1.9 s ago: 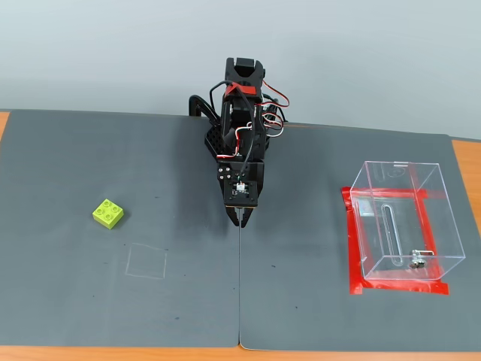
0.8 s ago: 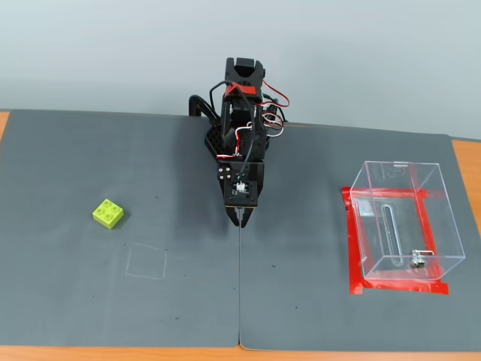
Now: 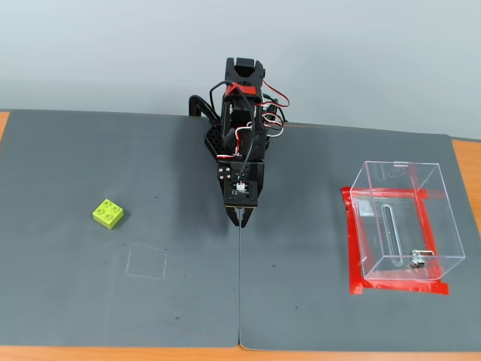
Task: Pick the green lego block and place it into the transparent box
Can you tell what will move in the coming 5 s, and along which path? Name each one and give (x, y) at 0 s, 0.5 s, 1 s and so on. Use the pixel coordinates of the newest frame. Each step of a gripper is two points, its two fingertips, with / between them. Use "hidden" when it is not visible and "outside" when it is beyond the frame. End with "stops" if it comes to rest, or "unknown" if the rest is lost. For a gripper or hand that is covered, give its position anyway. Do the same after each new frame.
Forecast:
gripper: (238, 227)/(237, 227) (238, 227)/(237, 227) (239, 227)/(239, 227) (244, 223)/(244, 223) (200, 211)/(200, 211) (148, 163)/(148, 163) (124, 170)/(109, 157) (98, 185)/(81, 170) (105, 208)/(85, 195) (107, 218)/(86, 206) (108, 215)/(88, 203)

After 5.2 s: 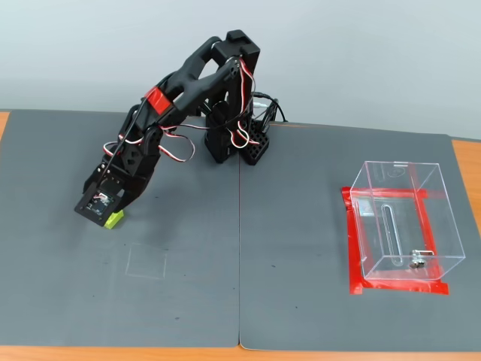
green lego block: (108, 214) (108, 214) (108, 214) (108, 214) (120, 219) (181, 237) (273, 239) (375, 207) (410, 185) (424, 193) (410, 215)
gripper: (109, 215)/(89, 203) (111, 222)/(91, 211) (115, 225)/(95, 215) (115, 225)/(103, 219) (110, 230)/(98, 224) (144, 250)/(129, 244) (277, 257)/(264, 258) (385, 212)/(381, 219) (412, 186)/(414, 193) (423, 194)/(426, 202) (423, 194)/(426, 205)

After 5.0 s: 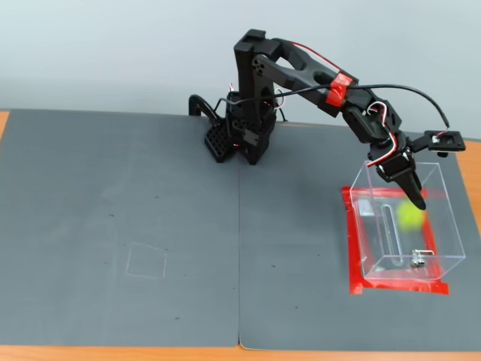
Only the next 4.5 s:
green lego block: (410, 215) (390, 253) stops
gripper: (423, 194)/(426, 205) (424, 194)/(427, 207) (406, 196)/(406, 197) (339, 204)/(338, 204) (293, 216)/(293, 216) (254, 228)/(254, 228) (234, 229)/(233, 229) stops

